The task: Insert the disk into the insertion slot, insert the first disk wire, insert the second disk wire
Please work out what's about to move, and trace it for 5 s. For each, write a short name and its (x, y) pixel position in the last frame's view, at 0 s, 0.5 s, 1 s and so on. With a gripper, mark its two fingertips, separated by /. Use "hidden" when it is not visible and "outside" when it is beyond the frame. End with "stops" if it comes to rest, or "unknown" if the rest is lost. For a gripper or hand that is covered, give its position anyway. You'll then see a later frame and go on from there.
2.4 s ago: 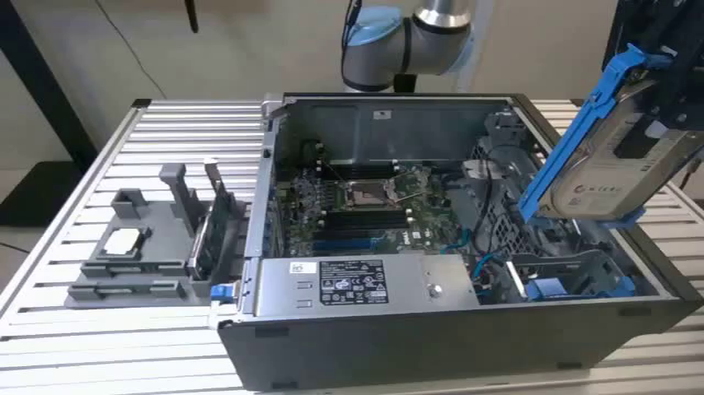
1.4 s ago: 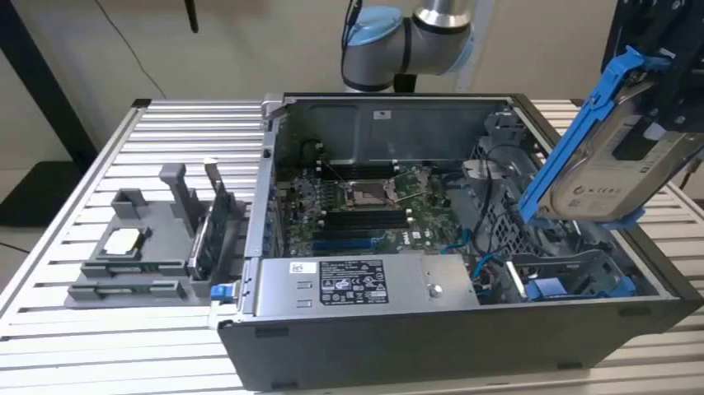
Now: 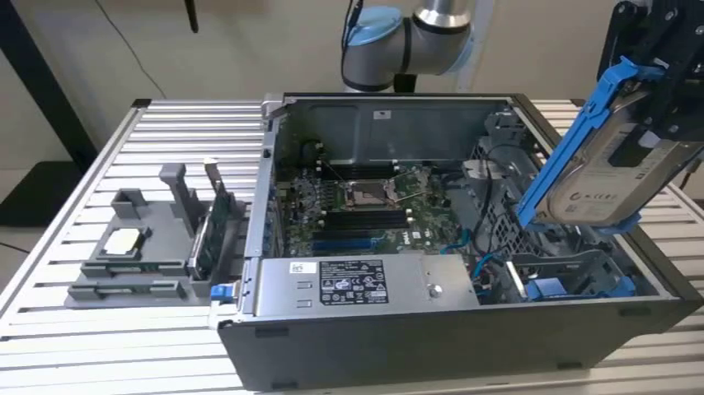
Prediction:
hard disk in blue caddy: (616, 158) (614, 162) (612, 167) (611, 174) (609, 181) (608, 187) (607, 192) (607, 196) (607, 200) (605, 204) (604, 208)
gripper: (603, 146)/(620, 163) (601, 149)/(618, 166) (599, 153)/(616, 170) (599, 158)/(615, 175) (598, 166)/(614, 183) (597, 175)/(613, 193) (595, 179)/(611, 197) (595, 184)/(610, 201) (593, 187)/(609, 205) (591, 191)/(607, 209) (591, 195)/(606, 213)

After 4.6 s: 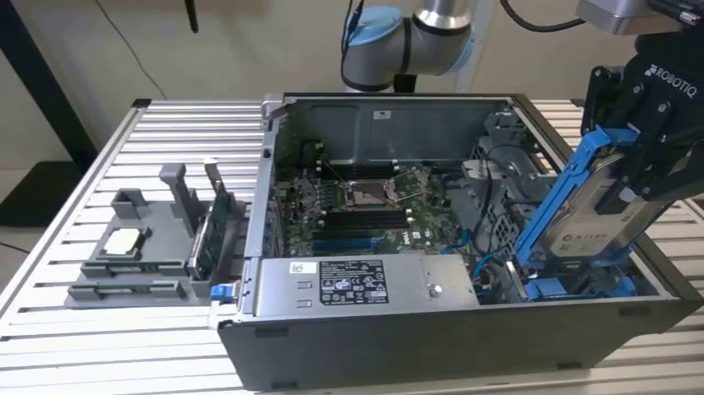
hard disk in blue caddy: (605, 205) (604, 209) (602, 212) (601, 215) (599, 218) (597, 220) (594, 223) (592, 225) (590, 228) (588, 231) (580, 242)
gripper: (591, 192)/(606, 210) (591, 195)/(606, 213) (591, 200)/(606, 218) (590, 203)/(605, 221) (588, 206)/(603, 224) (587, 208)/(602, 226) (586, 210)/(600, 228) (583, 214)/(597, 232) (579, 218)/(592, 236) (575, 223)/(588, 241) (575, 224)/(588, 241)

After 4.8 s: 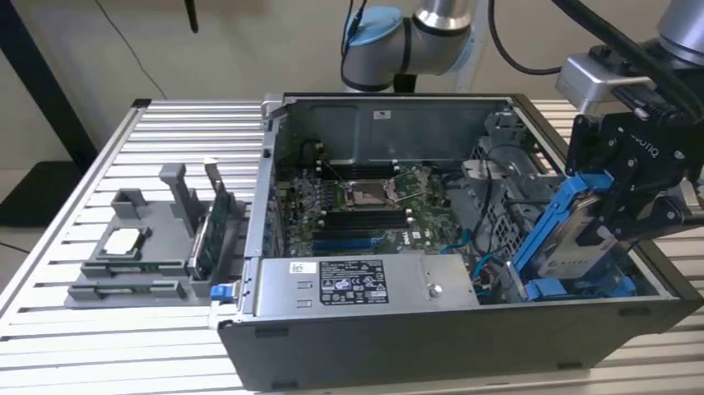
hard disk in blue caddy: (586, 233) (570, 257) (553, 281) stops
gripper: (575, 224)/(588, 241) (574, 223)/(588, 242) (572, 218)/(593, 246) (573, 215)/(594, 244) (576, 211)/(598, 239) (575, 209)/(596, 237) (573, 207)/(594, 236) (569, 205)/(590, 233) (568, 203)/(588, 231) (565, 202)/(585, 230) (560, 199)/(580, 226)

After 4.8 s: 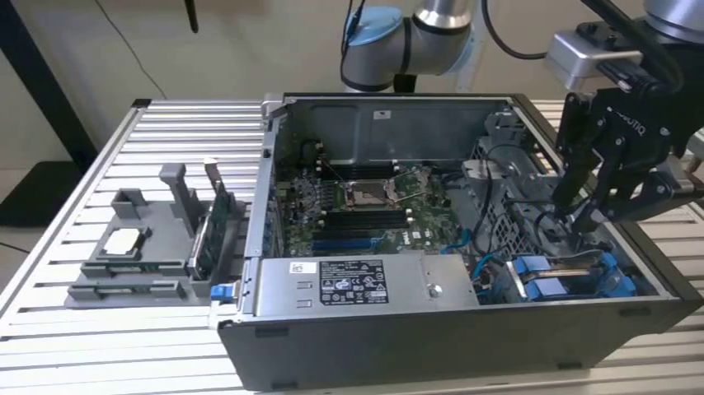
gripper: (562, 200)/(582, 228) (558, 198)/(577, 224) (555, 197)/(576, 224) (555, 197)/(577, 223) (555, 199)/(577, 223) (558, 204)/(572, 219) (560, 207)/(569, 217) (562, 208)/(568, 215) (562, 211)/(567, 217) (561, 215)/(567, 221) (562, 217)/(568, 223)

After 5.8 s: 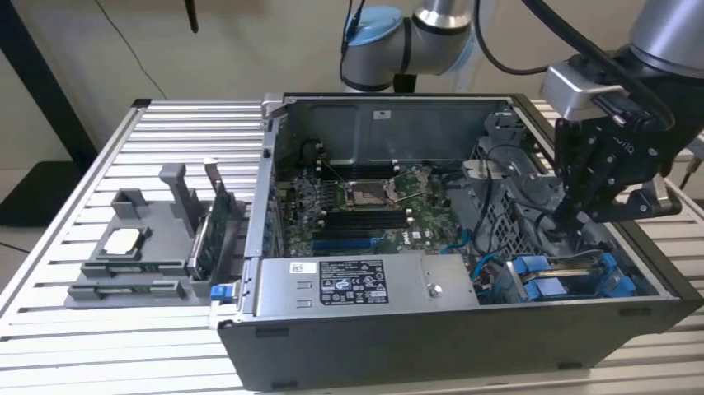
gripper: (564, 221)/(569, 227) (564, 224)/(568, 230) (566, 227)/(571, 233) (570, 229)/(575, 235) (573, 230)/(578, 237) (573, 230)/(578, 237) (573, 230)/(578, 237) (575, 233)/(579, 239) (576, 238)/(581, 245) stops

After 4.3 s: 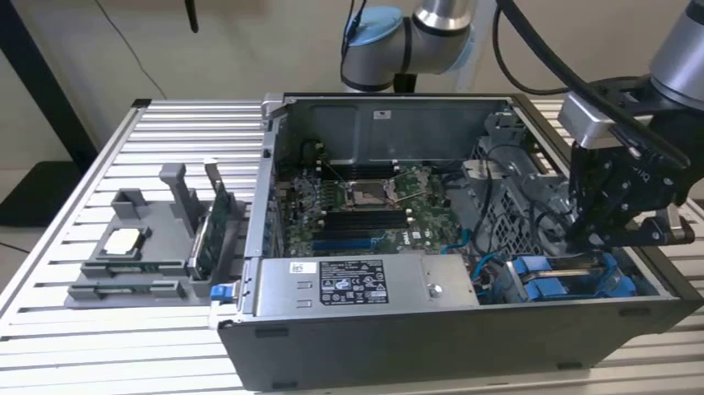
gripper: (576, 242)/(581, 248) (576, 242)/(581, 249) (577, 245)/(581, 252) (579, 247)/(584, 254) (582, 248)/(586, 254) (583, 248)/(588, 255) (584, 249)/(588, 256) (582, 251)/(587, 257) (580, 253)/(585, 260) (581, 246)/(589, 259) (590, 234)/(598, 248)

